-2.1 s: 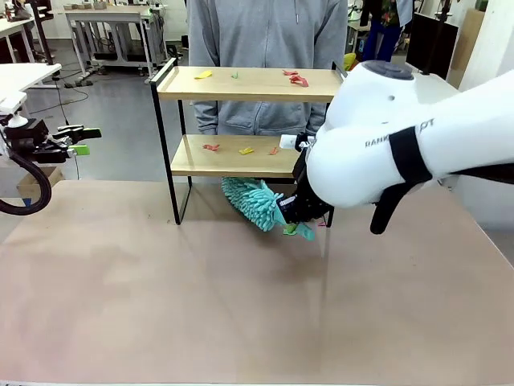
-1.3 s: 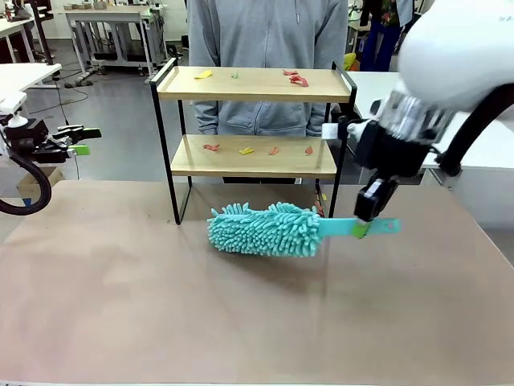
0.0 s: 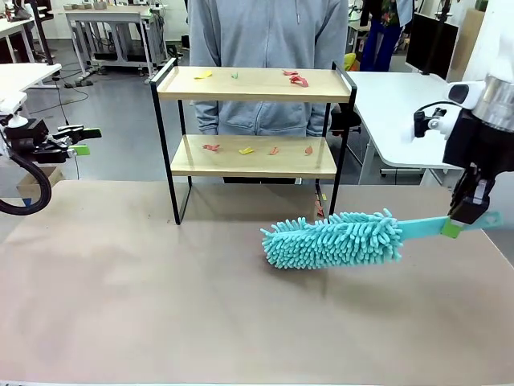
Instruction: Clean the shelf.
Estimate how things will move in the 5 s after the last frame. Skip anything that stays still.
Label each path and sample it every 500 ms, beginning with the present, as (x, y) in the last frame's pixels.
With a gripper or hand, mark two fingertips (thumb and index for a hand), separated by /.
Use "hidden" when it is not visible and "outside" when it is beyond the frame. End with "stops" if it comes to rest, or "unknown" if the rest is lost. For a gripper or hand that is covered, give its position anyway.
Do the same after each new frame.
teal microfiber duster: (361, 239) (361, 239) (361, 239) (361, 239) (361, 239) (361, 239) (354, 228) (335, 201) (317, 175) (269, 127) (202, 64)
hand on the right: outside outside (296, 136)/(300, 142) (269, 91)/(273, 97) (248, 62)/(249, 68) (247, 62)/(245, 70) (253, 60)/(252, 68) (267, 54)/(269, 64) (282, 48)/(286, 60) outside outside
robot's right gripper: (449, 231)/(449, 236) (449, 231)/(448, 235) (449, 231)/(448, 235) (449, 231)/(448, 235) (449, 231)/(448, 235) (449, 231)/(448, 235) (449, 231)/(448, 235) (448, 230)/(447, 234) (436, 199)/(434, 202) (361, 132)/(357, 132) (252, 88)/(245, 86)

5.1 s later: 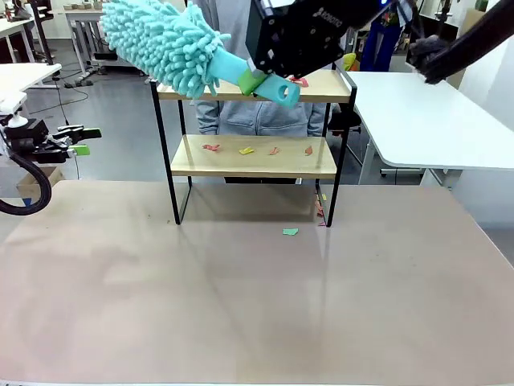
teal microfiber duster: (189, 51) (187, 47) (185, 42) (184, 39) (182, 40) (181, 41) (182, 55) (191, 65) (204, 67) (217, 69) (255, 68)
yellow paper scrap: hidden hidden hidden (203, 75) (203, 75) (203, 75) (203, 75) (211, 74) (223, 73) (235, 72) (273, 73)
red paper scrap: (296, 80) (296, 80) (296, 80) (296, 80) (296, 80) (296, 80) (296, 80) (296, 80) (296, 80) (296, 80) (313, 81)
red paper scrap: (302, 81) (302, 81) (302, 81) (302, 81) (302, 81) (302, 81) (302, 81) (302, 81) (302, 81) (302, 81) (317, 83)
robot's right gripper: (250, 90)/(243, 88) (261, 88)/(254, 86) (211, 65)/(202, 64) (201, 60)/(192, 60) (185, 71)/(176, 71) (182, 55)/(173, 55) (186, 61)/(178, 61) (182, 79)/(174, 79) (183, 80)/(175, 79) (214, 82)/(206, 81) (252, 80)/(245, 79)

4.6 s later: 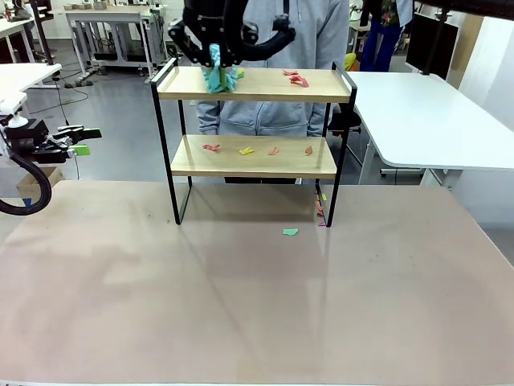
teal microfiber duster: (219, 69) (264, 68) (310, 66) (328, 64) (328, 62) (340, 50) (323, 34) (266, 36) (225, 82) (272, 162) (320, 213)
yellow paper scrap: (238, 72) (281, 74) (325, 76) (345, 72) (346, 68) (343, 104) (353, 181) (361, 216) (361, 216) (361, 216) hidden
green paper scrap: (240, 76) hidden hidden (318, 139) stops
red paper scrap: (290, 72) hidden hidden (324, 154) stops
red paper scrap: (296, 80) (317, 81) (338, 83) (368, 161) (385, 215) (387, 217) (387, 217) (387, 217) (387, 217) (387, 217) hidden
red paper scrap: (302, 81) (321, 83) (339, 85) (333, 134) (324, 166) (324, 166) (324, 166) (324, 166) (324, 166) hidden hidden
robot's right gripper: (221, 83)/(214, 82) (261, 80)/(254, 79) (311, 84)/(304, 83) (340, 76)/(333, 76) (338, 77)/(331, 77) (341, 75)/(333, 75) (351, 46)/(344, 46) (313, 47)/(306, 47) (308, 88)/(303, 88) (373, 157)/(371, 159) (426, 210)/(426, 213)

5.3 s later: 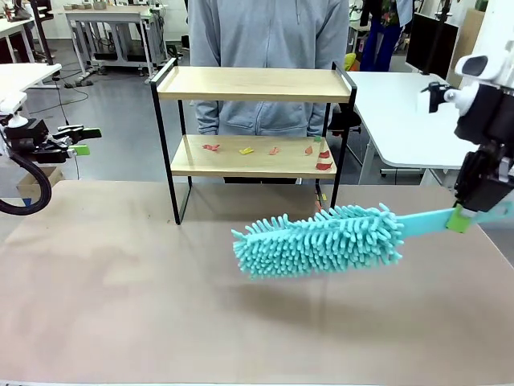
teal microfiber duster: (349, 239) (355, 246) (360, 253) (360, 253) (360, 253) (360, 253) (360, 253) (351, 247) (307, 216) (253, 178) (254, 179)
hand on the left: outside outside outside outside (246, 121)/(242, 129) (243, 132)/(239, 140) (243, 132)/(239, 140) (243, 131)/(240, 140) outside outside outside
robot's right gripper: (452, 226)/(453, 230) (462, 237)/(464, 240) (462, 237)/(464, 240) (462, 237)/(464, 240) (462, 237)/(464, 240) (462, 237)/(464, 240) (462, 237)/(464, 240) (462, 237)/(463, 240) (398, 222)/(397, 225) (325, 198)/(320, 199) (323, 199)/(318, 201)

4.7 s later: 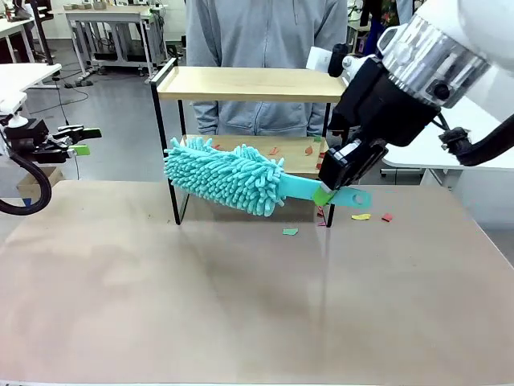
teal microfiber duster: (253, 180) (244, 173) (225, 159) (215, 146) (207, 136) (209, 138) (202, 138) (194, 137) (194, 145) (195, 147) (201, 147)
robot's right gripper: (321, 200)/(316, 202) (318, 199)/(313, 201) (269, 184)/(262, 185) (241, 169)/(234, 169) (227, 162)/(220, 161) (222, 165)/(215, 164) (203, 164)/(196, 164) (187, 160)/(181, 159) (192, 176)/(186, 176) (192, 178)/(186, 177) (199, 177)/(193, 176)

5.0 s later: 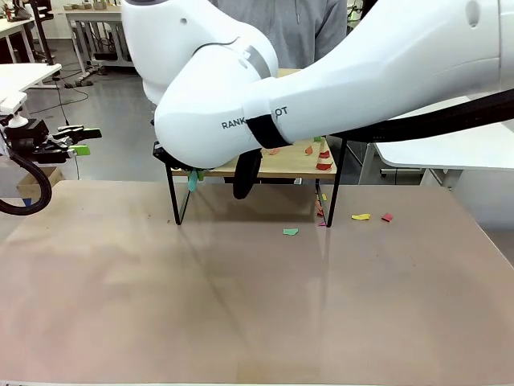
teal microfiber duster: (201, 147) (230, 150) (258, 150) (275, 150) (278, 150) (294, 150) (319, 148) (324, 143) (280, 147) (277, 183) (301, 231)
red paper scrap: (324, 154) (324, 154) hidden hidden hidden hidden (345, 199) (349, 199) (349, 199) hidden (349, 199)
red paper scrap: (324, 166) (324, 166) (324, 166) (324, 166) (324, 166) hidden hidden hidden (295, 217) (294, 218) hidden
orange-red paper scrap: (274, 151) hidden hidden hidden hidden hidden (315, 207) (314, 207) (314, 207) (314, 207) hidden
orange-red paper scrap: (308, 150) (308, 150) hidden hidden hidden hidden (318, 193) (317, 193) (317, 193) hidden (317, 193)
robot's right gripper: (199, 177)/(193, 176) (227, 180)/(221, 180) (255, 183)/(250, 182) (285, 183)/(279, 182) (278, 185)/(272, 184) (293, 186)/(287, 185) (332, 187)/(327, 186) (335, 174)/(329, 173) (310, 173)/(304, 172) (327, 202)/(323, 202) (401, 249)/(399, 251)

